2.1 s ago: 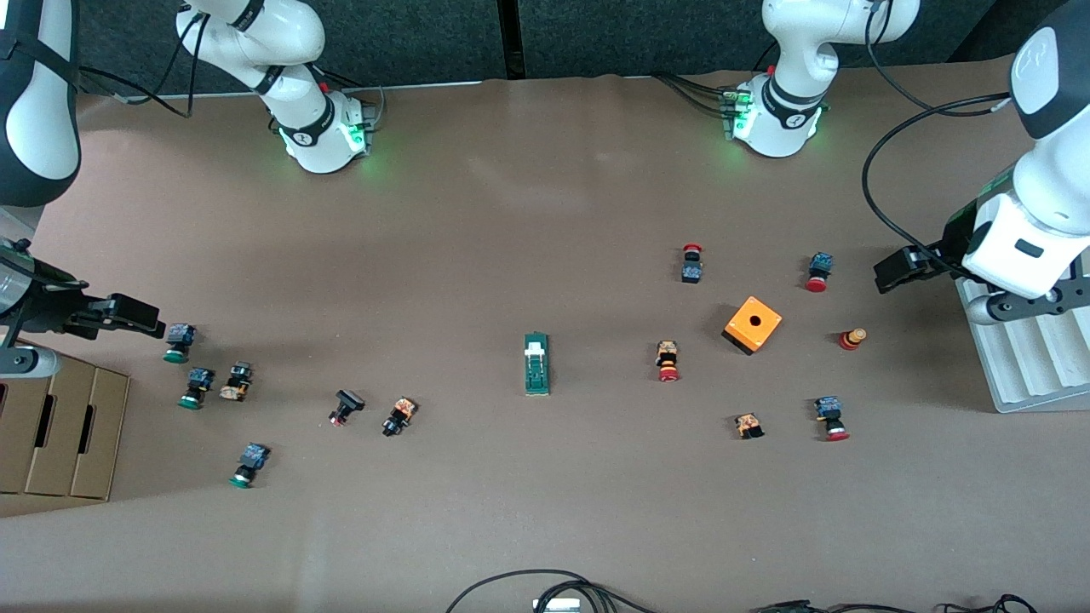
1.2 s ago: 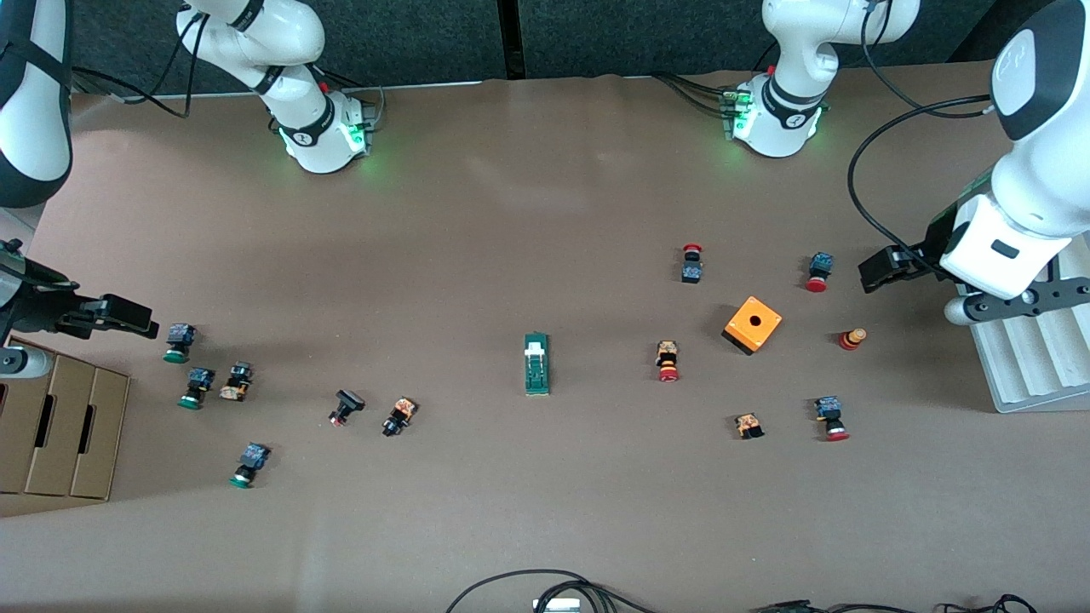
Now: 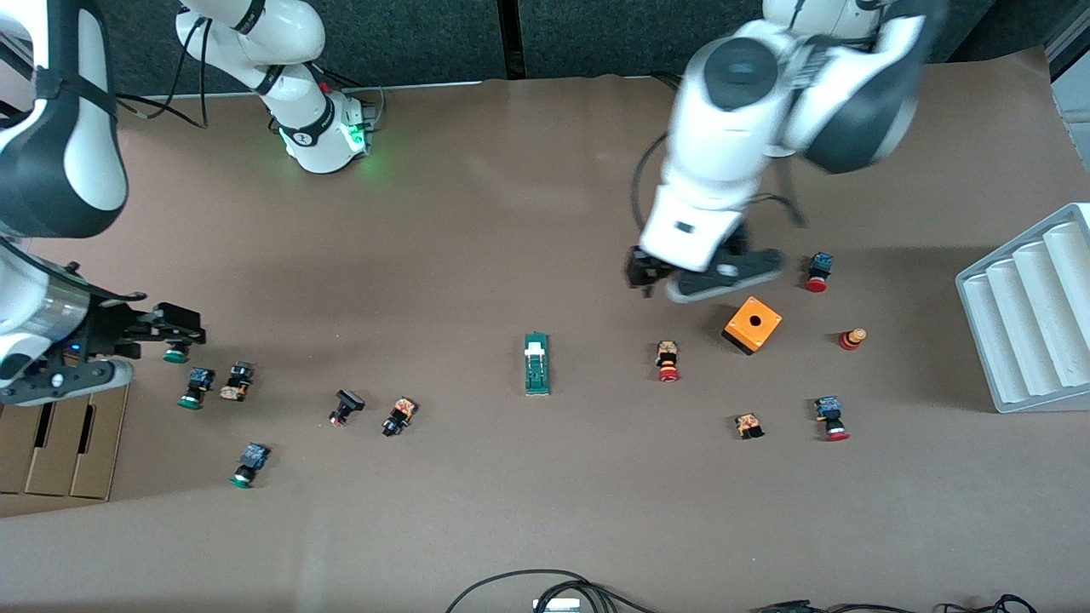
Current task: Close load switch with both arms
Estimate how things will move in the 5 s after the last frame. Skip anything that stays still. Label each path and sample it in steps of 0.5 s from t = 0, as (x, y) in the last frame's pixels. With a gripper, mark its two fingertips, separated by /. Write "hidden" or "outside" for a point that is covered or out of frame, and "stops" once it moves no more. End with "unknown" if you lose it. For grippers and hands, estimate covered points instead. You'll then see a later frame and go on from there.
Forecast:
robot's left gripper: (647, 293)/(706, 277) (565, 311)/(618, 295) (520, 315)/(567, 300) (511, 321)/(555, 312) (507, 331)/(549, 326) (508, 332)/(550, 329) (512, 339)/(552, 336) (515, 339)/(548, 336) stops
robot's right gripper: (140, 352)/(200, 339) (171, 360)/(225, 342) (188, 371)/(236, 350) (204, 388)/(252, 358) (296, 407)/(339, 371) (373, 416)/(410, 377) (432, 414)/(461, 371) (454, 412)/(481, 369) (484, 400)/(506, 357) (512, 394)/(528, 353) (517, 392)/(530, 350)

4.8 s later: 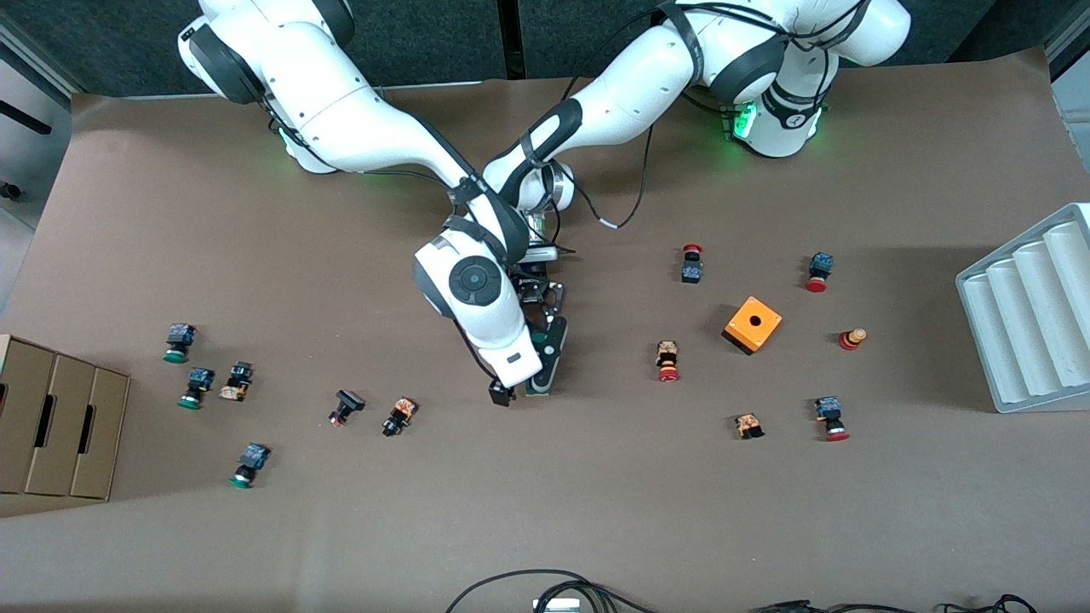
robot's right gripper: (510, 397)/(525, 355) (522, 387)/(532, 346) (521, 385)/(529, 345) (522, 385)/(529, 345) (530, 374)/(536, 335) (529, 375)/(535, 336) (529, 378)/(533, 340) stops

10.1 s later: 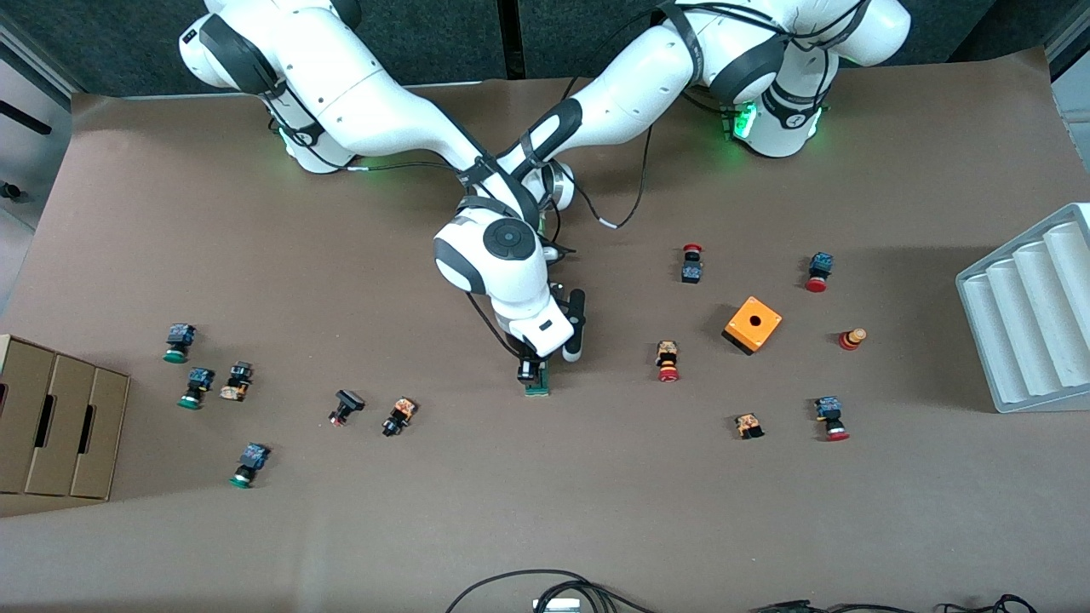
robot's right gripper: (533, 382)/(536, 361) (536, 385)/(539, 364) (537, 389)/(540, 368) (537, 393)/(540, 372) (537, 399)/(540, 378) stops

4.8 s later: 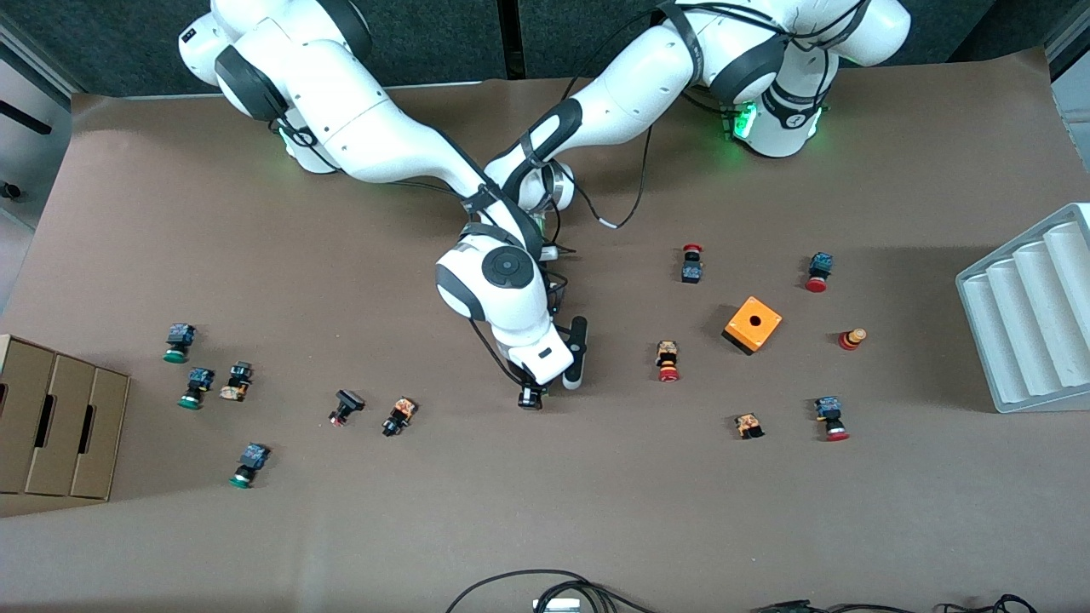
robot's left gripper: (524, 341)/(545, 339) (524, 341)/(545, 339) (524, 341)/(545, 339) (524, 341)/(545, 339) (524, 341)/(545, 339) (513, 346)/(554, 342) (512, 343)/(555, 337) (509, 336)/(551, 327) (514, 322)/(554, 318) (526, 306)/(564, 313) (575, 292)/(616, 311)
robot's right gripper: (536, 407)/(540, 387) (536, 407)/(539, 387) (536, 408)/(539, 388) (535, 411)/(539, 387) (529, 414)/(539, 372) (481, 383)/(514, 337) (403, 402)/(454, 365) (300, 408)/(357, 382) (202, 388)/(261, 372) (113, 363)/(175, 356) (102, 343)/(164, 338)

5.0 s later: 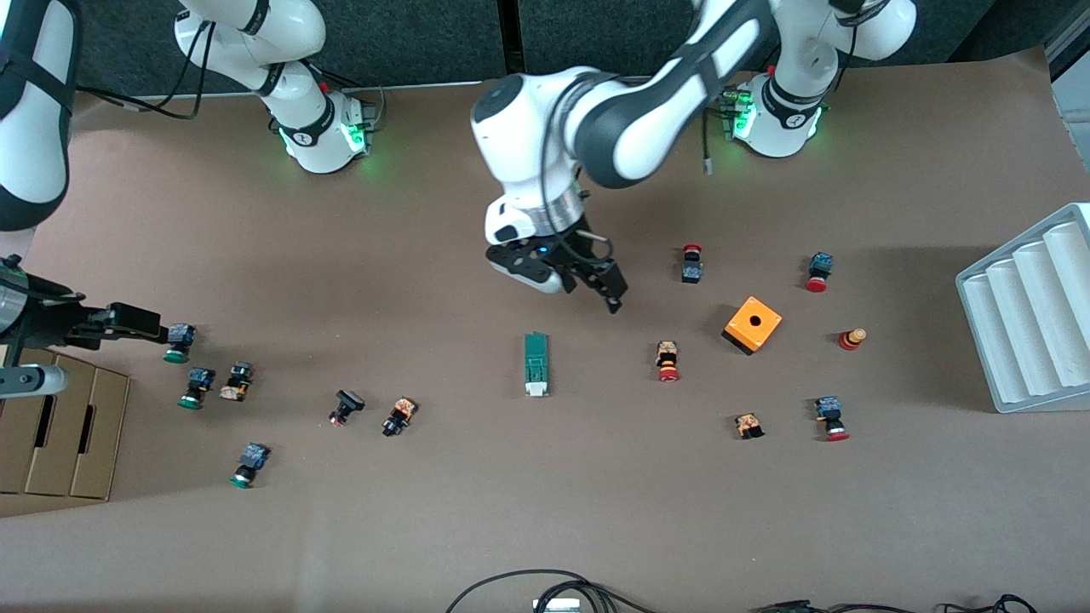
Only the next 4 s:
robot's left gripper: (574, 292)/(616, 311) (660, 283)/(718, 309) (790, 277)/(862, 294) (875, 291)/(950, 298) (889, 272)/(959, 275) (898, 267)/(968, 267) (917, 285)/(990, 284) stops
robot's right gripper: (102, 343)/(164, 338) (104, 351)/(165, 346) (75, 340)/(137, 343) (79, 335)/(140, 339) (73, 326)/(136, 330) (89, 329)/(149, 333) (99, 324)/(160, 327) stops

